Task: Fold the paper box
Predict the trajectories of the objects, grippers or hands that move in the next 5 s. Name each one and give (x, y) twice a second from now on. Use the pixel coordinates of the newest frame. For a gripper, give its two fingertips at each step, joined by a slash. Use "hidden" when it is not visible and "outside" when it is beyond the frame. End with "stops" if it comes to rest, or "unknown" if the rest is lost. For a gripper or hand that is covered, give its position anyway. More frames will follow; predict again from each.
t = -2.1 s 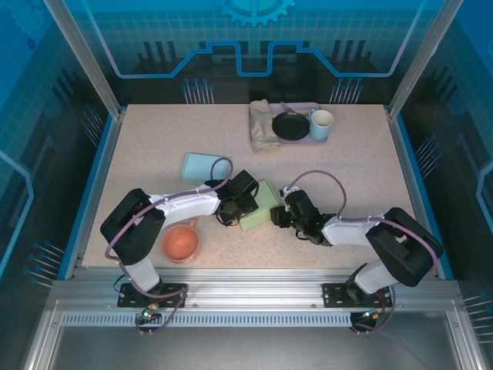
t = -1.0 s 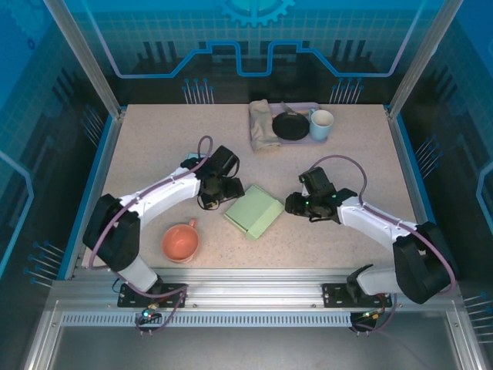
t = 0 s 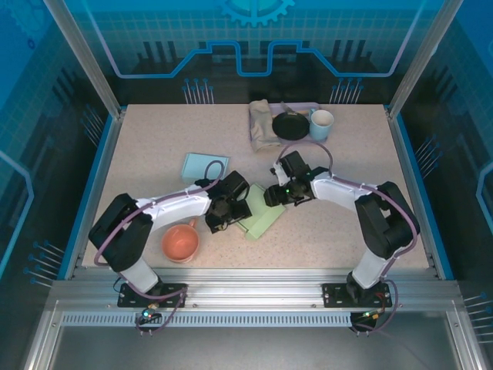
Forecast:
robot's left gripper: (222, 227)/(244, 217) (227, 206)/(249, 197) (226, 213)/(248, 202) (227, 221)/(249, 206) (233, 230)/(252, 211) (231, 224)/(252, 206) (230, 231)/(251, 212) (232, 232)/(252, 213) (235, 234)/(253, 214) stops
robot's right gripper: (268, 200)/(280, 198) (269, 212)/(282, 212) (271, 213)/(284, 212) (271, 213)/(284, 212) (271, 211)/(284, 212) (272, 211)/(284, 212) (271, 211)/(284, 212) (271, 211)/(283, 212) (271, 211)/(283, 212) (271, 211)/(282, 212) (274, 215)/(286, 215)

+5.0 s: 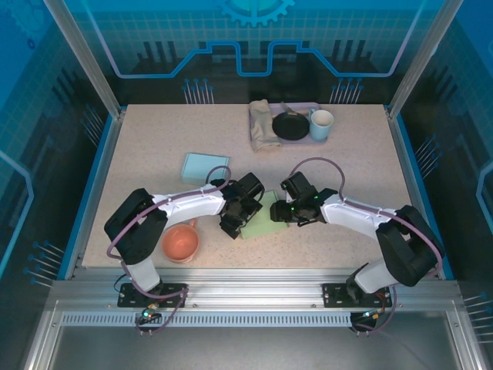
robot's left gripper: (237, 232)/(253, 214) (237, 232)/(253, 214) (237, 232)/(253, 214) (237, 231)/(253, 213) (236, 229)/(253, 212) (229, 219)/(254, 210) (231, 189)/(254, 186) (248, 196)/(267, 194) (255, 200)/(274, 196) (249, 193)/(270, 186) (237, 212)/(258, 205)
robot's right gripper: (274, 215)/(286, 215) (276, 224)/(289, 223) (275, 225)/(285, 225) (274, 225)/(285, 225) (273, 224)/(283, 221) (281, 215)/(291, 213) (284, 216)/(287, 217) (282, 214)/(283, 215) (283, 212)/(283, 213) (291, 190)/(293, 190) (294, 226)/(295, 226)

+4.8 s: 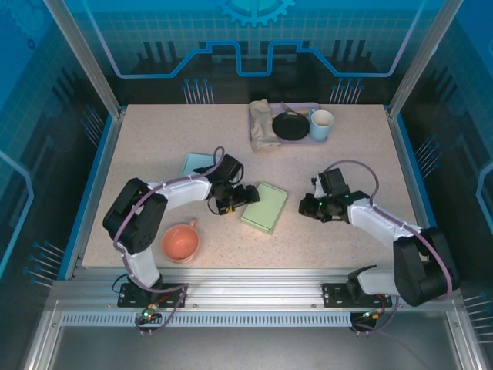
green paper box: (264, 208) (266, 210) (267, 209) (270, 208) (274, 207) (276, 204) (278, 177) (277, 173) stops
robot's left gripper: (235, 210)/(255, 202) (246, 217)/(266, 210) (249, 221)/(269, 212) (242, 204)/(263, 194) (243, 225)/(265, 215) (255, 216)/(273, 206) (256, 175)/(273, 166) (247, 166)/(271, 160) (181, 143)/(210, 137) (125, 194)/(149, 180) (135, 187)/(159, 175)
robot's right gripper: (301, 209)/(302, 210) (281, 232)/(281, 232) (277, 232)/(277, 232) (280, 222)/(288, 224) (297, 192)/(313, 193) (282, 189)/(295, 188) (287, 176)/(299, 178) (293, 163)/(308, 165) (329, 162)/(356, 163) (337, 180)/(364, 182) (334, 173)/(361, 174)

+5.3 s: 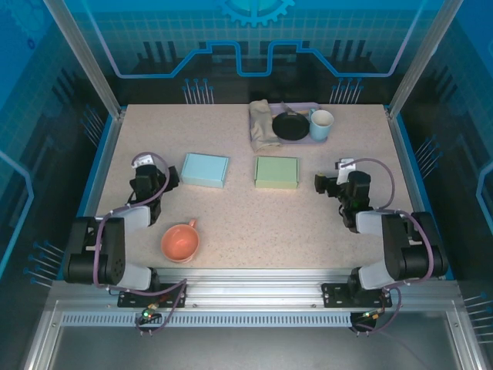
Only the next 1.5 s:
robot's left gripper: (144, 178)/(169, 170) (157, 175)/(182, 172) stops

